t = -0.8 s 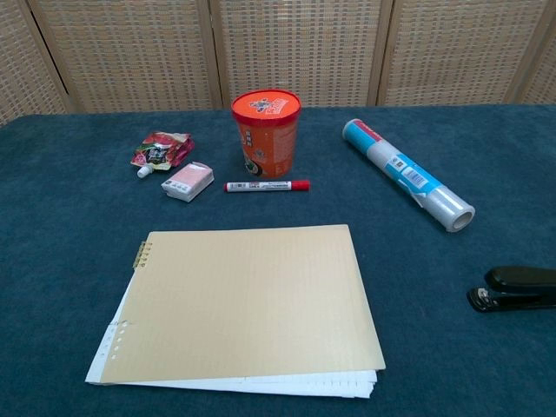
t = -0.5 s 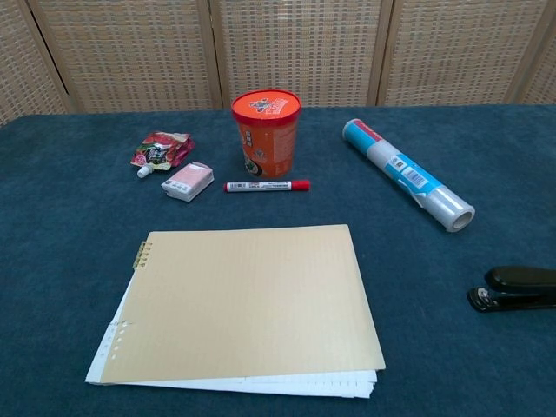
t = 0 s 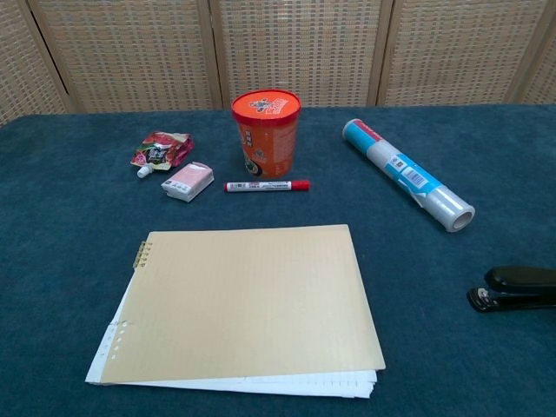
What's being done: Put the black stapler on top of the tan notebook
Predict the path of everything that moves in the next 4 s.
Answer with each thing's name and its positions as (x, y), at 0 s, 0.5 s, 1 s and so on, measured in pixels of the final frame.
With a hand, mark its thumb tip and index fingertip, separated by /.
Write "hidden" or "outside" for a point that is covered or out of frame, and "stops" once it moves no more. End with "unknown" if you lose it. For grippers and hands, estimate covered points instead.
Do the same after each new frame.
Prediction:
black stapler: (525, 289) (525, 289) (525, 289) (516, 282) (454, 246) (328, 251) (275, 309) (281, 310) (281, 310)
silver and black robot hand: outside (541, 318)/(493, 265) (533, 316)/(501, 271) (520, 304)/(494, 266) (455, 268)/(428, 230) (339, 270)/(303, 237) (292, 322)/(250, 302) (330, 281)/(220, 222) (517, 182)/(434, 84)

